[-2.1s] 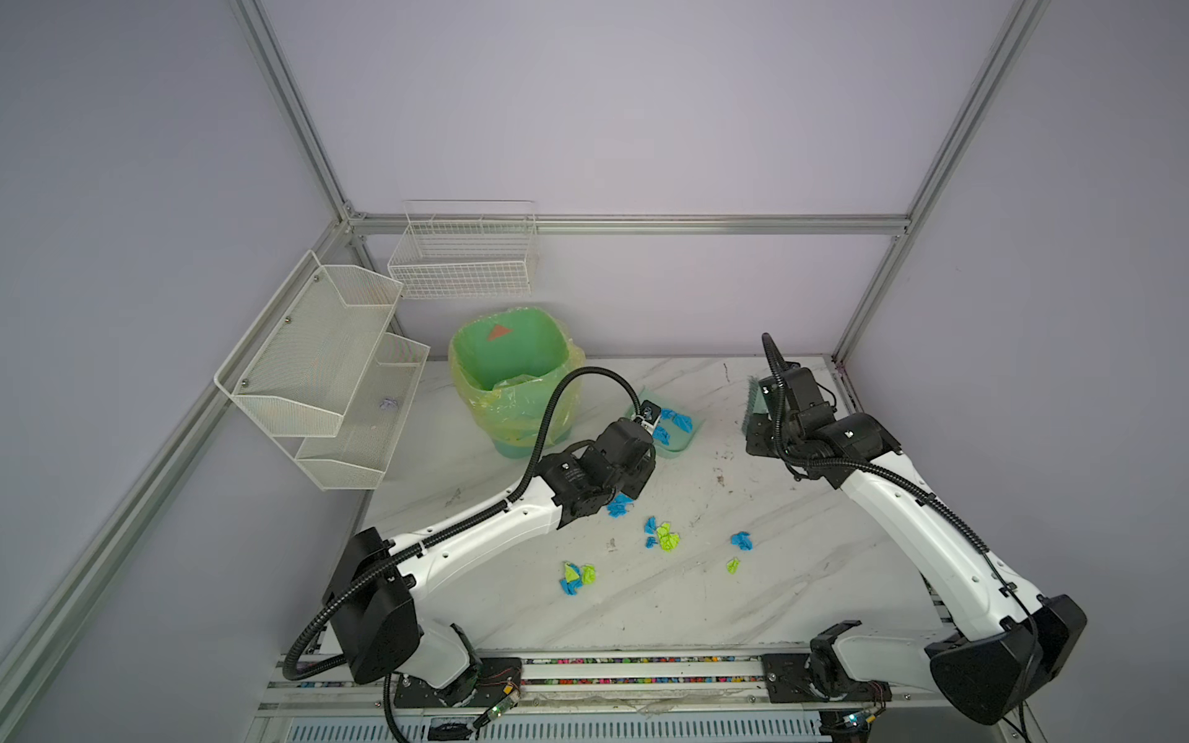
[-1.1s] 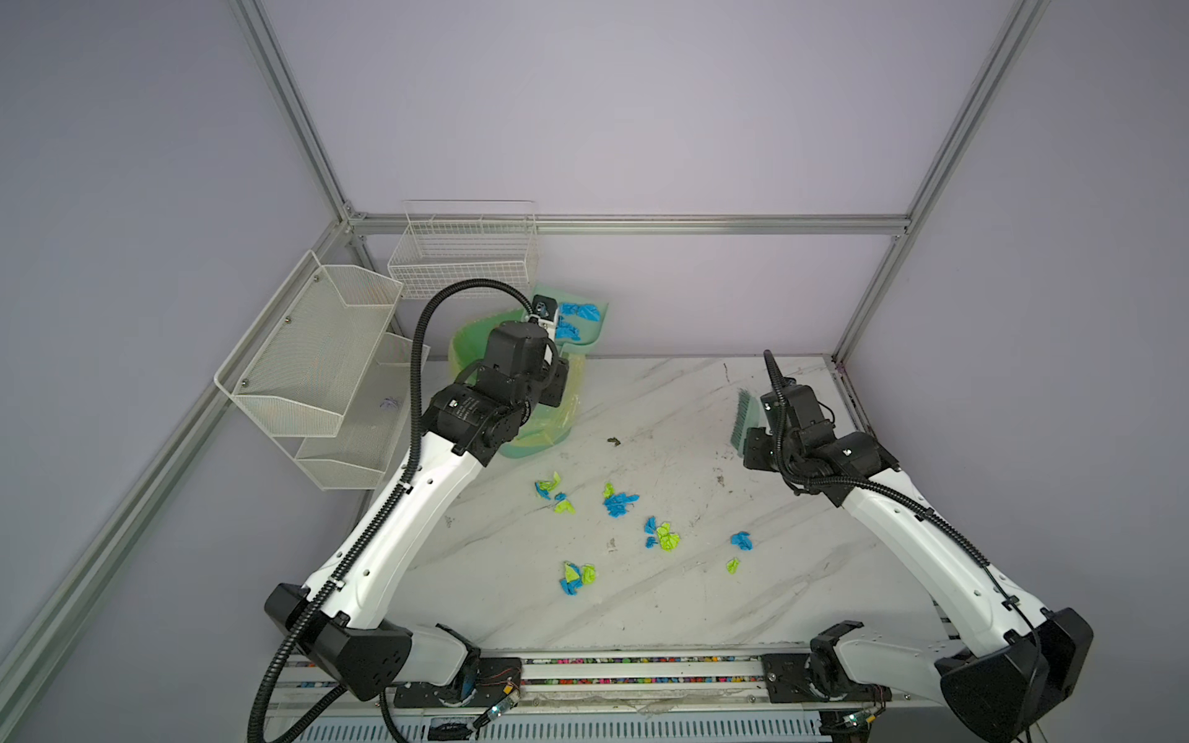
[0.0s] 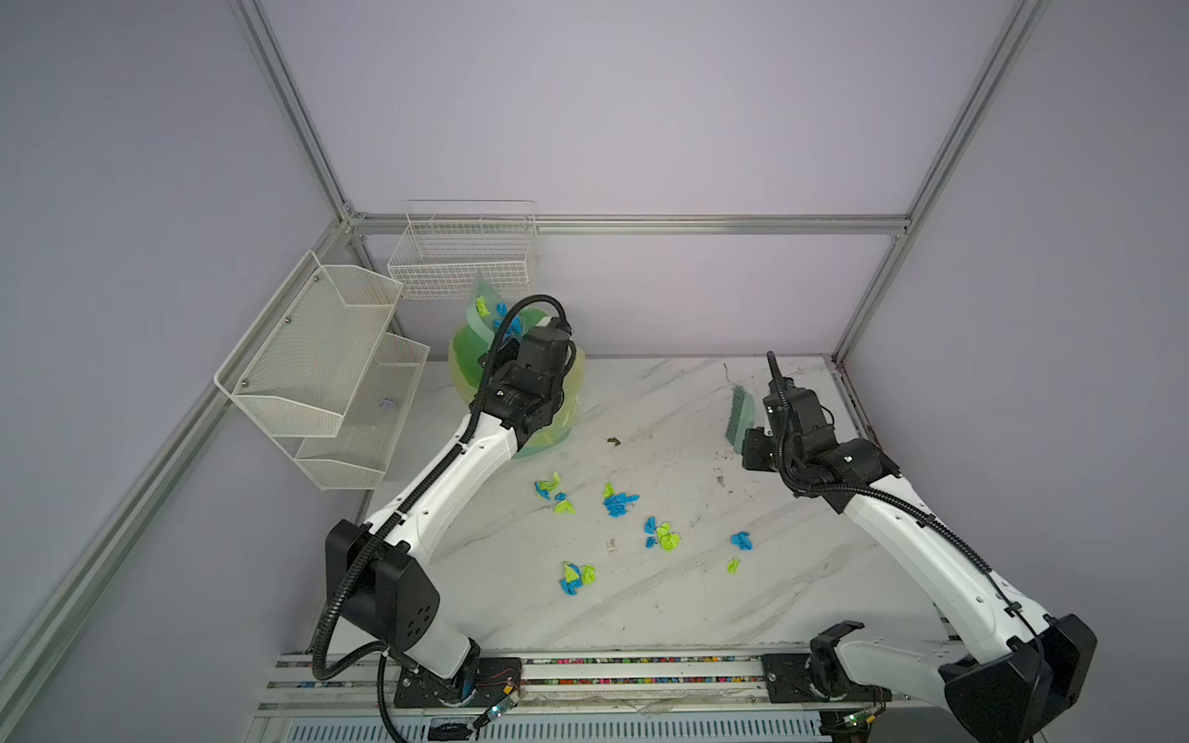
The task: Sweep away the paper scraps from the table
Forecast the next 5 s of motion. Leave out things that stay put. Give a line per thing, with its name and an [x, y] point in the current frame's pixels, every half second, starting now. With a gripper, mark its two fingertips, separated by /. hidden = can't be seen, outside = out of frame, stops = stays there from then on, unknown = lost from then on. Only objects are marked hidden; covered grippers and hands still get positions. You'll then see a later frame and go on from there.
green dustpan: [494, 329] [494, 332] [514, 332] [534, 331] [588, 348] [666, 398] [692, 443] [701, 465] stops
green hand brush: [743, 424] [743, 424] [743, 420] [743, 416] [754, 411] [776, 406] stops
large blue paper scrap: [507, 319] [507, 347] [524, 349] [541, 352] [600, 365] [687, 406] [712, 451] [721, 473] stops
lime paper scrap: [483, 306] [490, 325] [510, 325] [529, 325] [541, 325] hidden [686, 438] [696, 460] [698, 466] [697, 468] hidden
robot's left gripper: [494, 348]/[495, 349] [492, 356]/[492, 357] [488, 352]/[489, 353] [474, 354]/[474, 355] [587, 365]/[588, 365] [647, 404]/[648, 405] [667, 469]/[668, 469] [675, 481]/[681, 485] [659, 491]/[676, 501] [667, 495]/[677, 502] [673, 501]/[674, 502]
robot's right gripper: [751, 442]/[756, 443] [751, 442]/[755, 442] [749, 440]/[754, 441] [748, 440]/[753, 441] [761, 425]/[766, 426] [784, 428]/[789, 429] stops

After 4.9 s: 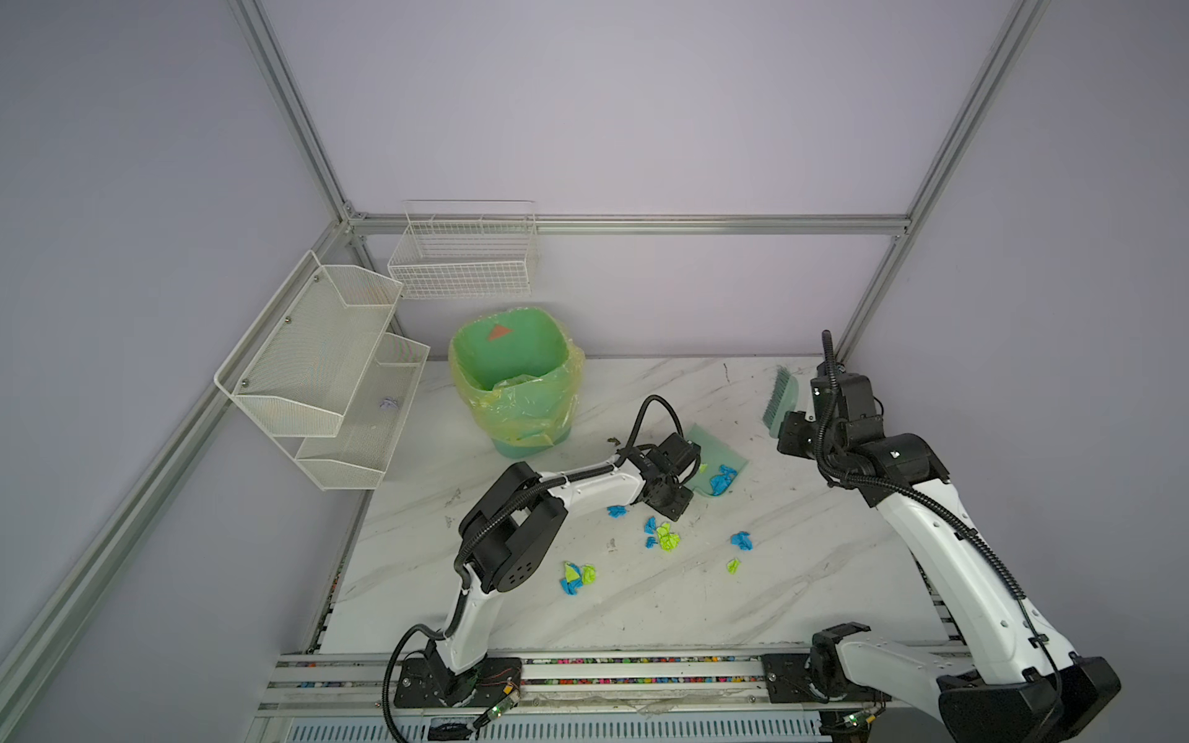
green dustpan: [706, 464] [702, 454] [697, 458] [691, 471] [686, 485] [680, 505] [682, 550] [671, 565] [673, 563] stops
green hand brush: [782, 405] [779, 405] [780, 429] [782, 469] [784, 509] [764, 548] [764, 548] [758, 542] [737, 535] [715, 528] [710, 513]
large blue paper scrap: [723, 479] [717, 471] [712, 476] [707, 490] [702, 503] [695, 526] [695, 570] [682, 583] stops
lime paper scrap: hidden hidden hidden hidden [678, 477] [672, 498] [674, 541] [661, 555] stops
blue paper scrap: [741, 541] [741, 541] [741, 541] [741, 541] [741, 541] [738, 535] [738, 535] [736, 535] [722, 545] [709, 555] [703, 555]
small lime paper scrap: [732, 567] [732, 567] [732, 567] [732, 567] [732, 567] [732, 567] [732, 567] [730, 565] [709, 565] [689, 565] [678, 561]
robot's left gripper: [673, 501]/[674, 502] [671, 494]/[672, 495] [659, 476]/[660, 477] [647, 480]/[648, 481] [640, 514]/[641, 515] [630, 532]/[631, 533] [629, 567]/[630, 568] [620, 578]/[621, 580] stops
robot's right gripper: [789, 427]/[795, 428] [789, 427]/[795, 428] [784, 428]/[789, 429] [794, 469]/[799, 470] [791, 507]/[796, 508] [770, 547]/[776, 548] [769, 546]/[774, 546] [763, 542]/[768, 543] [729, 538]/[734, 539] [706, 533]/[711, 533] [723, 522]/[728, 522]

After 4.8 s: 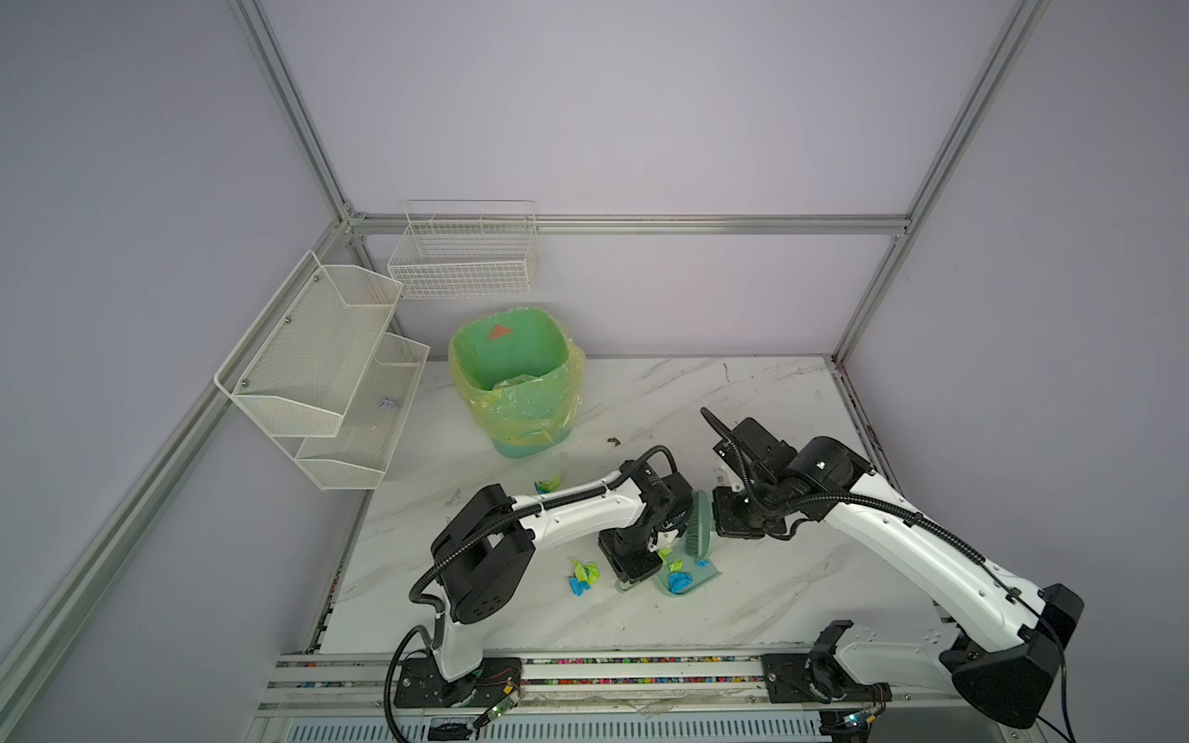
green dustpan: [676, 561] [680, 550] [689, 533] [686, 518] [676, 505] [667, 420] [613, 376] [561, 339] [514, 323] [500, 319] [496, 321]
green hand brush: [702, 524] [721, 496] [741, 472] [727, 483] [700, 455] [715, 381] [672, 344] [622, 312] [548, 308] [535, 324] [541, 340]
large blue paper scrap: [678, 581] [684, 570] [691, 554] [691, 538] [682, 526] [676, 440] [625, 396] [574, 357] [537, 345] hidden hidden
lime paper scrap: [665, 554] [669, 544] [674, 531] [671, 517] [661, 505] [652, 425] hidden hidden hidden hidden hidden
blue paper scrap: [700, 561] [706, 546] [715, 529] [708, 515] [687, 505] [687, 422] [635, 378] [593, 344] hidden hidden hidden
small lime paper scrap: [676, 565] [680, 555] [687, 539] [687, 525] [674, 513] [669, 429] [617, 384] [576, 347] hidden hidden hidden
robot's left gripper: [623, 579]/[624, 581] [631, 569]/[632, 570] [637, 556]/[638, 557] [638, 546]/[639, 546] [630, 536]/[631, 536] [623, 461]/[624, 462] [587, 419]/[588, 420] [524, 386]/[525, 387] [489, 375]/[490, 375] [467, 370]/[468, 370] [464, 374]/[465, 374]
robot's right gripper: [718, 528]/[723, 529] [735, 506]/[740, 506] [754, 488]/[760, 488] [747, 499]/[752, 500] [722, 469]/[726, 469] [730, 401]/[735, 402] [712, 372]/[717, 373] [643, 333]/[647, 334] [566, 335]/[569, 336] [535, 333]/[538, 334] [554, 355]/[558, 356]

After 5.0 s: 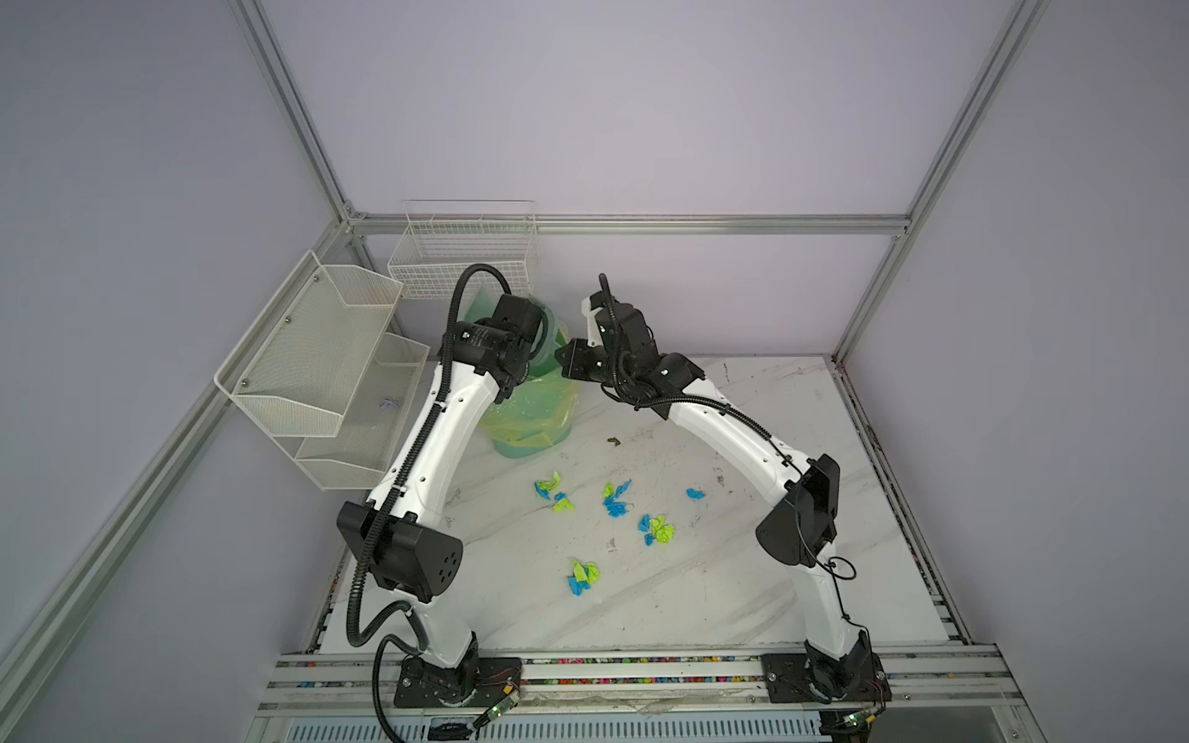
green dustpan: [496, 321] [495, 320] [494, 322] [488, 320] [473, 309] [483, 309] [533, 328] [580, 374] [605, 447] [618, 495] [620, 524]
green hand brush: [541, 340] [541, 307] [524, 335] [536, 343] [556, 325] [595, 324] [664, 355] [713, 393] [720, 436] [721, 461] [719, 470]
robot's left gripper: [464, 374]/[465, 374] [464, 373]/[465, 374] [469, 375]/[470, 376] [462, 375]/[463, 376] [448, 367]/[450, 368] [456, 356]/[457, 357] [492, 379]/[493, 380] [540, 425]/[541, 426] [561, 489]/[562, 489] [575, 531]/[576, 531] [569, 562]/[571, 563]
robot's right gripper: [554, 355]/[558, 356] [569, 331]/[573, 332] [530, 361]/[534, 361] [548, 362]/[552, 362] [565, 361]/[569, 361] [609, 332]/[613, 333] [690, 366]/[694, 368] [717, 419]/[722, 420] [728, 449]/[732, 449] [732, 470]/[737, 470] [730, 474]/[735, 474]

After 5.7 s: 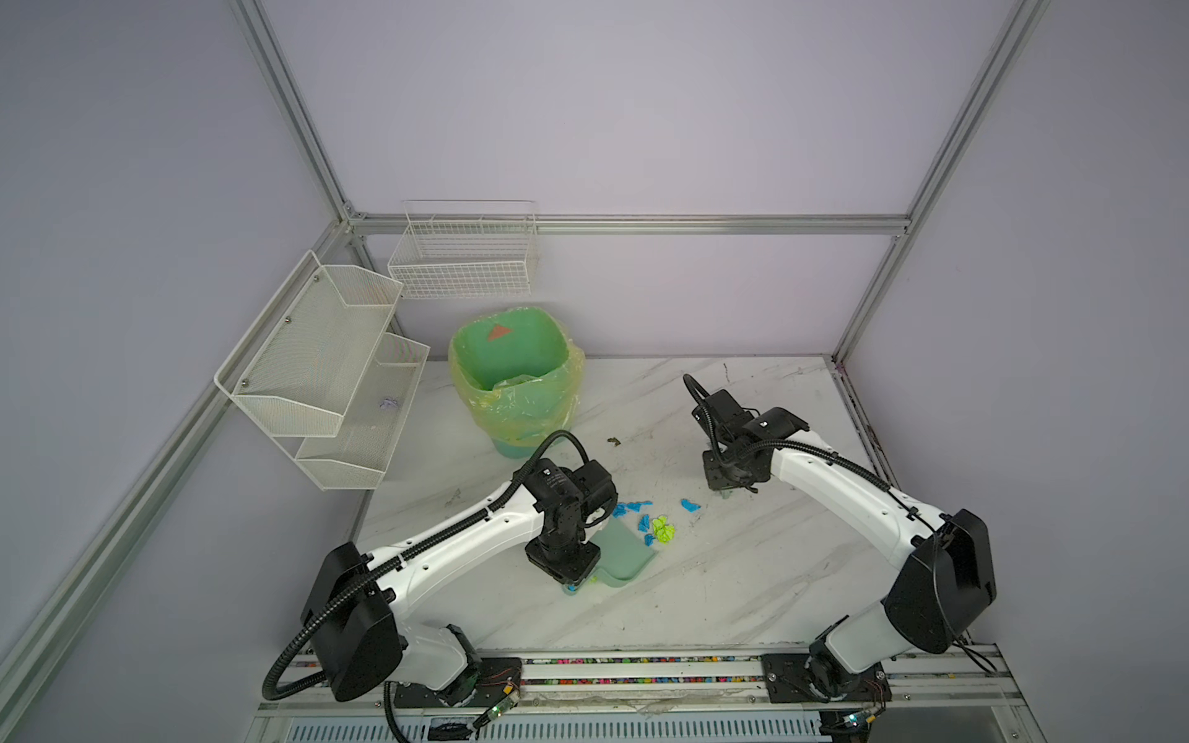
green dustpan: [615, 554] [618, 557] [626, 551] [633, 545] [635, 543] [637, 540] [637, 537] [639, 534] [649, 509] [647, 459] [616, 391]
green hand brush: [715, 476] [714, 479] [682, 492] [656, 506] [653, 491] [648, 476] [636, 483] [662, 459] [700, 433] stops
blue and lime paper scrap clump: [658, 529] [658, 529] [657, 529] [645, 540] [638, 552] [639, 553] [640, 550] [642, 547] [651, 522] [646, 477] [618, 411]
small blue paper scrap: [689, 505] [689, 505] [668, 517] [641, 536] [632, 547] [630, 544] [630, 541] [633, 539] [642, 516] [639, 473] [611, 409]
robot's left gripper: [571, 581]/[572, 582] [577, 587]/[578, 587] [585, 584]/[586, 584] [592, 582]/[593, 582] [595, 580]/[596, 581] [598, 576]/[599, 576] [599, 571]/[600, 572] [599, 570]/[600, 571] [611, 544]/[612, 545] [605, 498]/[606, 499] [576, 443]/[577, 444]
robot's right gripper: [725, 476]/[729, 476] [721, 479]/[726, 478] [701, 492]/[705, 491] [668, 514]/[672, 512] [663, 507]/[667, 506] [663, 475]/[668, 474] [648, 498]/[652, 497] [670, 491]/[674, 491] [717, 447]/[722, 448] stops

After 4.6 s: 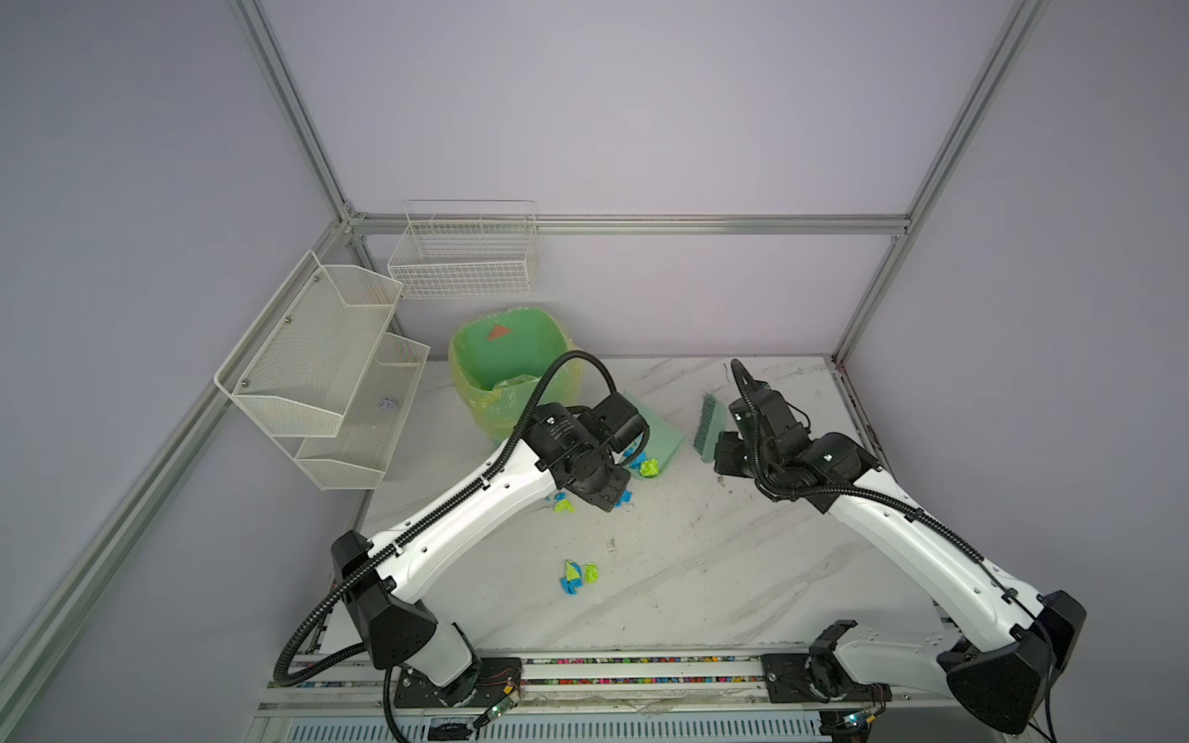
green dustpan: [645, 444] [606, 371] [524, 334] [468, 303] [483, 329] [475, 320] [489, 334] [508, 334] [548, 386] [580, 438] [582, 479]
green hand brush: [711, 431] [702, 437] [693, 440] [691, 440] [691, 435] [691, 435] [680, 439] [666, 444] [670, 446] [674, 450] [680, 457]
blue and lime paper scrap clump: [643, 464] [609, 392] [529, 351] hidden hidden hidden hidden hidden hidden hidden hidden
small blue paper scrap: [637, 461] [602, 390] [522, 347] hidden hidden hidden hidden hidden hidden hidden hidden
robot's left gripper: [599, 486]/[601, 487] [567, 419]/[568, 420] [494, 382]/[496, 382] [453, 359]/[454, 359] [463, 366]/[464, 367] [451, 356]/[452, 357] [470, 384]/[471, 385] [482, 381]/[484, 382] [524, 416]/[525, 417] [552, 484]/[554, 484] [548, 531]/[549, 531]
robot's right gripper: [722, 449]/[727, 450] [713, 454]/[718, 454] [706, 457]/[710, 457] [705, 458]/[710, 459] [707, 456]/[712, 456] [708, 455]/[713, 455] [699, 459]/[703, 459] [681, 461]/[685, 461] [683, 459]/[687, 459] [689, 464]/[694, 464] [694, 471]/[699, 471]

